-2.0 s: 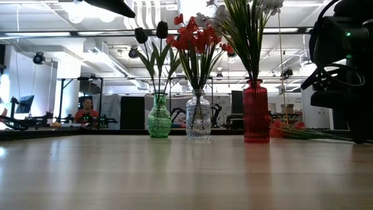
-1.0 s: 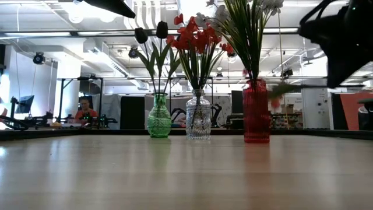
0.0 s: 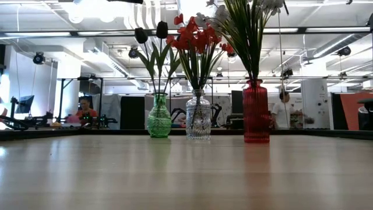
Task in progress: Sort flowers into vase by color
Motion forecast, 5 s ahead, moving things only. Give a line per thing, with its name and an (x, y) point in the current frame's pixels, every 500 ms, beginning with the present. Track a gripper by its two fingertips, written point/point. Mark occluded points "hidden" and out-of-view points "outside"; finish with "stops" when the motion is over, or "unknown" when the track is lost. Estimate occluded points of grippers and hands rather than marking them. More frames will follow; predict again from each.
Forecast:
red flower bunch: (283, 2) hidden hidden hidden hidden hidden hidden hidden hidden (113, 5) (109, 7)
robot's left gripper: (142, 2)/outside outside outside outside outside outside outside outside outside outside outside

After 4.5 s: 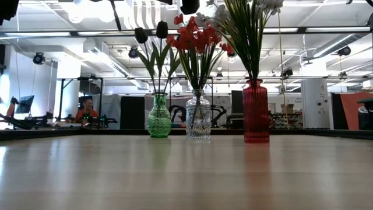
red flower bunch: (113, 5) (109, 7) (105, 10) (105, 11) (120, 9) (157, 4) (168, 7) (176, 5) (185, 5) hidden hidden
robot's left gripper: outside outside outside outside outside (124, 33)/(112, 26) (115, 52)/(104, 51) (115, 51)/(105, 51) (115, 51)/(105, 51) (115, 54)/(105, 55) (128, 38)/(119, 37)

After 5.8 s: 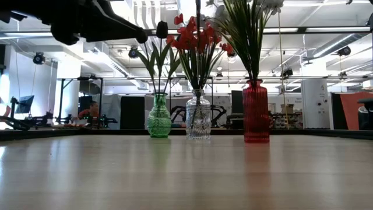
red flower bunch: (198, 7) (171, 5) (152, 4) (156, 4) (178, 8) (180, 14) (173, 12) (166, 10) (159, 7) (154, 6) (157, 12)
robot's left gripper: (141, 31)/(138, 35) (124, 38)/(122, 45) (122, 31)/(113, 34) (119, 35)/(110, 38) (119, 33)/(110, 37) stops
robot's right gripper: outside (180, 3)/(180, 3) outside outside (179, 9)/(179, 9) (175, 1)/(175, 1) outside (166, 11)/(166, 11) (153, 21)/(153, 21) outside (163, 12)/(163, 12)

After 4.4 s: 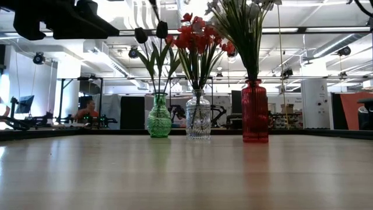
red flower bunch: (154, 5) (157, 10) (160, 16) (159, 16) (159, 19) (160, 23) stops
red glass vase: (255, 112) (258, 112) (261, 112) (262, 112) (262, 112) (266, 112) (268, 112) (269, 112) (270, 112) stops
white flower bunch: (244, 40) (248, 40) (252, 40) (253, 40) (253, 40) (258, 40) (259, 40) (260, 40) stops
robot's left gripper: (117, 33)/(108, 36) (118, 32)/(108, 35) (118, 32)/(108, 36) (118, 33)/(108, 36) (118, 33)/(108, 37) (118, 33)/(108, 37) (118, 33)/(108, 37) (118, 33)/(108, 37) (117, 28)/(105, 30) (138, 26)/(137, 26) (153, 46)/(156, 47)
robot's right gripper: outside (162, 10)/(163, 10) (162, 24)/(162, 24) (162, 26)/(163, 26) (164, 30)/(164, 30) (165, 36)/(165, 36) (165, 37)/(165, 37) (165, 38)/(165, 38) (166, 43)/(167, 43) (166, 41)/(166, 41) (166, 40)/(167, 39)

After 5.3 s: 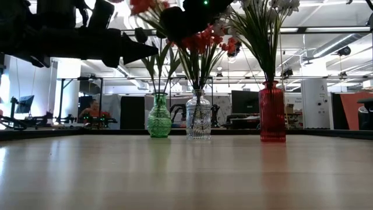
red flower bunch: (160, 23) (159, 30) (159, 9) hidden hidden hidden hidden hidden hidden hidden hidden
robot's left gripper: (154, 50)/(157, 51) (153, 48)/(157, 49) (155, 32)/(155, 29) outside outside outside outside outside outside outside outside
robot's right gripper: (170, 38)/(173, 37) (171, 37)/(171, 37) (167, 17)/(167, 17) outside outside outside outside outside outside outside outside

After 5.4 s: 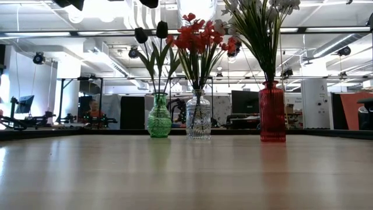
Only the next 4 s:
red flower bunch: hidden (192, 2) (186, 5) (173, 11) (174, 14) (180, 16) (184, 17) (183, 20) (181, 22)
robot's left gripper: outside (177, 1)/outside (141, 14)/(133, 6) (121, 5)/outside (116, 7)/(108, 1) (116, 10)/(110, 5) (113, 12)/(108, 8) stops
robot's right gripper: outside outside outside (162, 1)/(163, 1) (177, 7)/(177, 7) (180, 18)/(181, 18) (184, 27)/(184, 27) (185, 31)/(185, 31) (184, 37)/(184, 36)

